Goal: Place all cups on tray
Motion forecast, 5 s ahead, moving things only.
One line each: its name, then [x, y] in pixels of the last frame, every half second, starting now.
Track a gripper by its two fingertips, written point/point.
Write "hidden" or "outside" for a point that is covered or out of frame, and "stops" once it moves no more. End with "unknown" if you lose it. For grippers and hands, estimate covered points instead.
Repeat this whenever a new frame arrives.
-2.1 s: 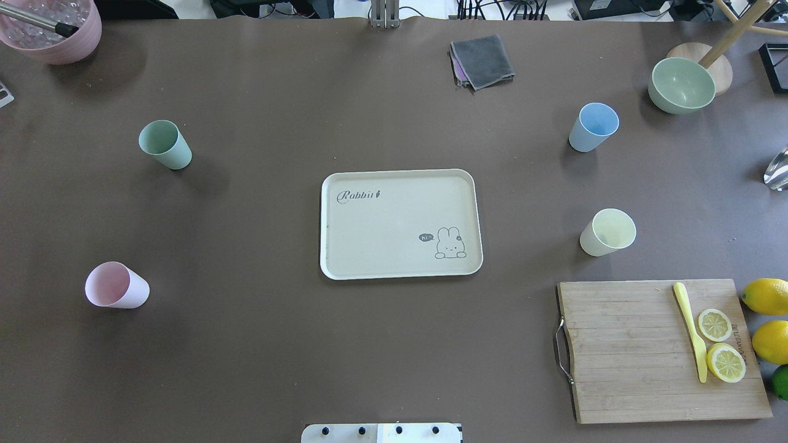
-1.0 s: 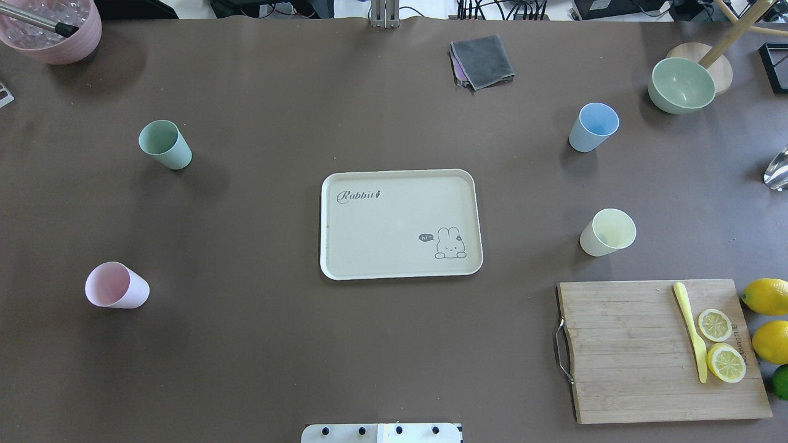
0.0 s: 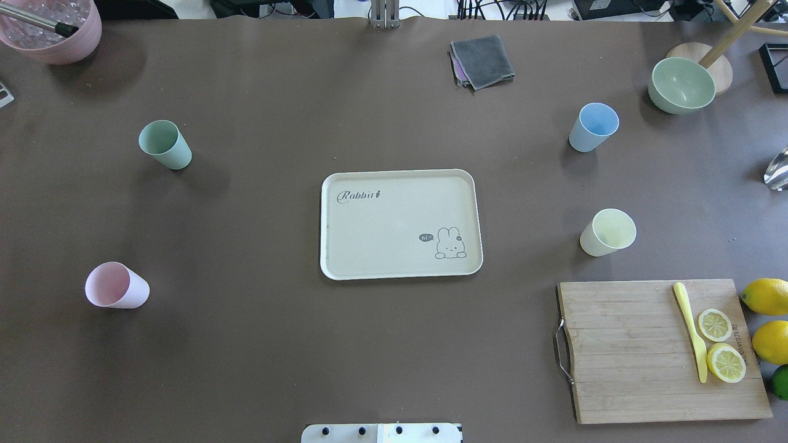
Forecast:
pale yellow cup: [607, 233] [607, 233] [607, 233] [607, 233] [607, 233] [607, 233] [607, 233] [607, 233] [607, 233] [588, 226] [567, 220]
robot's left gripper: outside outside outside outside outside outside outside/[33, 148] [10, 167]/[61, 157] [13, 167]/[63, 157] [15, 167]/[66, 158] [22, 169]/[71, 161]
robot's right gripper: outside outside outside outside outside [759, 162]/outside [650, 189]/[696, 191] [605, 228]/[651, 229] [606, 235]/[651, 236] [603, 235]/[622, 235] [588, 225]/[589, 225]

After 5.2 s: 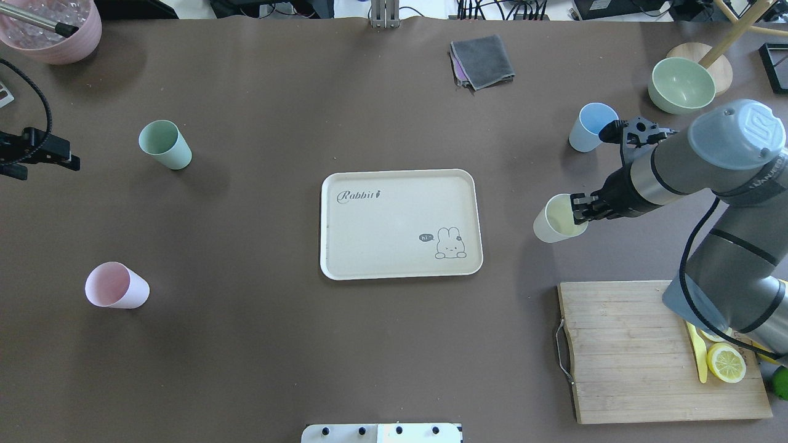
pale yellow cup: [560, 218] [525, 209] [490, 201] [471, 196] [468, 193] [458, 192] [451, 214] [448, 230] stops
pink cup: [117, 285] [117, 285] [117, 285] [117, 285] [118, 285] [133, 282] [161, 250] [203, 208] [263, 188] [320, 201] [344, 233]
robot's left gripper: [26, 172]/[76, 164] [69, 206]/[119, 198] [56, 239]/[104, 233] [49, 264]/[97, 261] [60, 283]/[105, 283] [108, 278]/[119, 277] [138, 254]/[139, 254] [177, 208]/[178, 208] [241, 182]/[243, 182] [302, 203]/[303, 203] [324, 236]/[325, 236]
robot's right gripper: [577, 220]/[579, 220] [525, 206]/[526, 206] [491, 202]/[492, 202] [486, 200]/[488, 200] [485, 198]/[486, 198] [475, 195]/[477, 195] [469, 213]/[471, 213] [462, 231]/[465, 231] [457, 206]/[495, 209] [507, 157]/[553, 159] [562, 125]/[609, 126]

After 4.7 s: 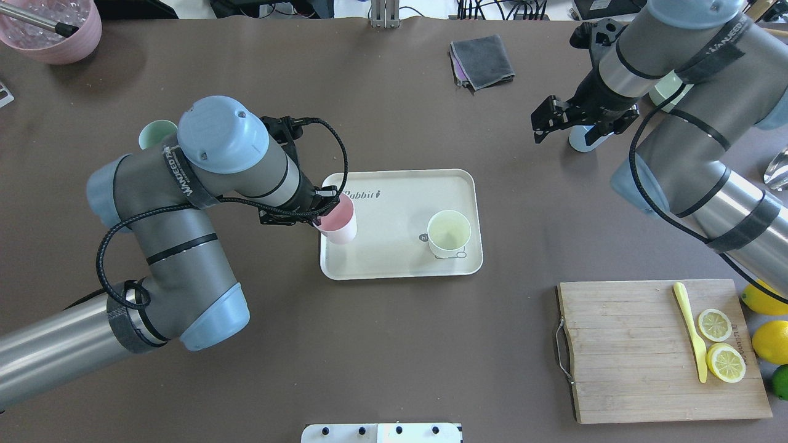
pink cup: [335, 217] [348, 243] stops
blue cup: [593, 127] [593, 127] [593, 127] [593, 127] [593, 129] [586, 129] [563, 114] [507, 113] [470, 128] [450, 153] [447, 168]
robot's left gripper: [315, 220]/[316, 220] [328, 243]/[331, 243] [313, 236]/[348, 228] [291, 207]/[338, 198] [261, 173]/[311, 166] [227, 142]/[277, 136] [143, 108]/[194, 110] [85, 125]/[135, 133] [104, 121]/[149, 126] [115, 121]/[158, 124] [125, 133]/[161, 136]
robot's right gripper: [536, 139]/[583, 141] [579, 118]/[625, 118] [606, 113]/[651, 112] [607, 123]/[650, 121] [606, 134]/[640, 132] [603, 133]/[606, 133] [580, 118]/[582, 118] [521, 117]/[523, 117] [483, 132]/[485, 132] [465, 159]/[467, 159] [460, 172]/[463, 172]

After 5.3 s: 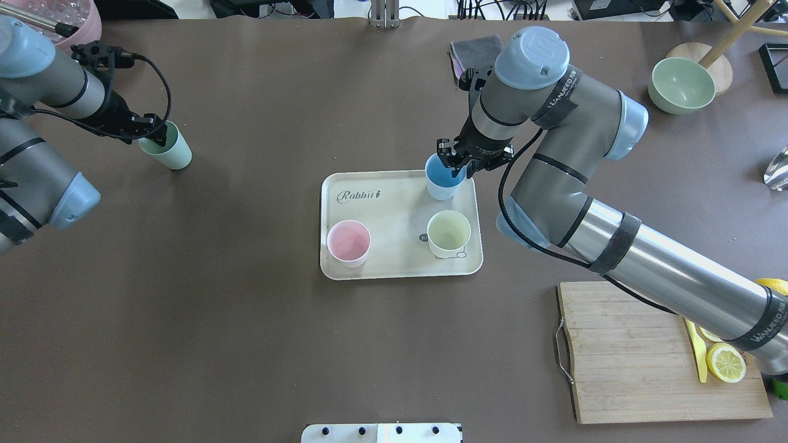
green cup: [165, 144] [180, 141] [216, 124] [280, 129] [313, 159] [343, 190] [342, 186] stops
robot's left gripper: [132, 139]/[164, 142] [170, 147]/[171, 147] [194, 119]/[195, 119] [266, 134]/[268, 134] [314, 170]/[316, 170] [328, 195]/[329, 195] [322, 197]/[334, 195] [271, 145]/[317, 142] [181, 85]/[230, 85] [40, 63]/[90, 63] outside
robot's right gripper: [457, 172]/[465, 173] [450, 151]/[491, 155] [474, 126]/[519, 132] [519, 116]/[565, 119] [554, 113]/[599, 116] [559, 114]/[604, 116] [560, 113]/[606, 115] [575, 120]/[621, 121] [621, 122]/[666, 119] [710, 129]/[756, 125] [782, 137]/outside

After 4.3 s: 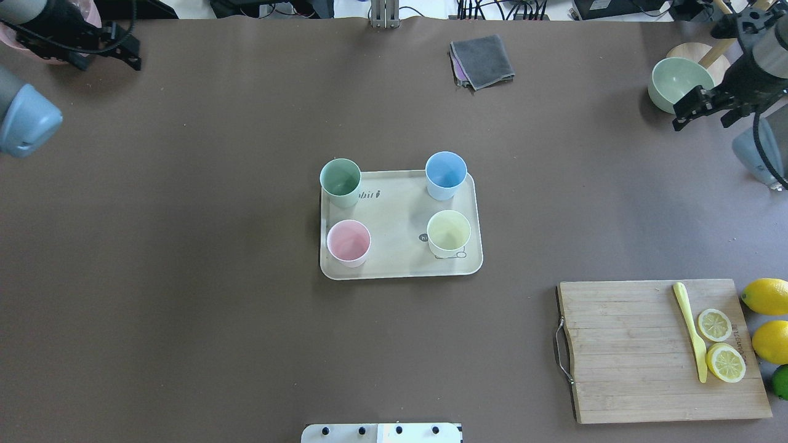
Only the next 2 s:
robot's left gripper: [84, 65]/[134, 65] outside/[40, 59] outside outside outside
robot's right gripper: [676, 127]/[721, 124] [761, 132]/outside outside outside outside

